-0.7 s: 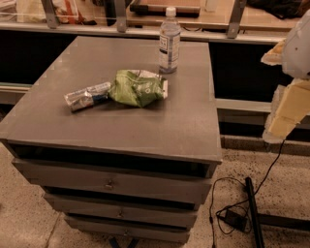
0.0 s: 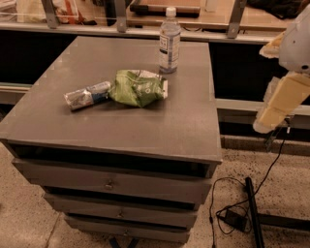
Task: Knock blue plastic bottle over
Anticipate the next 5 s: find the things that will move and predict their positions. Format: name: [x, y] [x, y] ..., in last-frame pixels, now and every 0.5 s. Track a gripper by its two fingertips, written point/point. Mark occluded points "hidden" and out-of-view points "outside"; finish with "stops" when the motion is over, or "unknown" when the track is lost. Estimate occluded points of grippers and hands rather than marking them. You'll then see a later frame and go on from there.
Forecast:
clear blue plastic bottle: [170, 43] [170, 43] [170, 43] [170, 43] [170, 43] [170, 43] [170, 43] [170, 43] [170, 43] [169, 41] [167, 35]
robot gripper: [259, 128]/[261, 52] [235, 97]/[251, 34] [211, 65]/[241, 15] [208, 66]/[239, 17] [202, 66]/[237, 22] [187, 66]/[221, 29] [177, 66]/[209, 35] [168, 63]/[198, 37] [162, 56]/[186, 33] [159, 48]/[176, 29] [157, 43]/[170, 21]

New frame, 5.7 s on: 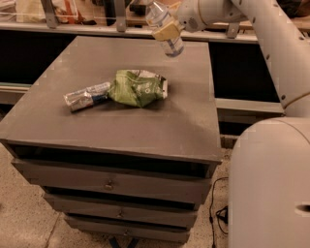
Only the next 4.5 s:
clear blue plastic bottle: [164, 27] [155, 26] [150, 35] [146, 35] [144, 33] [144, 42] [145, 56] [146, 66] [144, 63] [148, 63]
robot gripper: [154, 35]/[162, 12] [149, 38]/[151, 10] [147, 48]/[137, 22] [145, 49]/[132, 27] [145, 46]/[131, 25] [146, 55]/[131, 33] [148, 67]/[132, 48] [150, 76]/[132, 60] [149, 75]/[132, 57] [154, 75]/[136, 57]

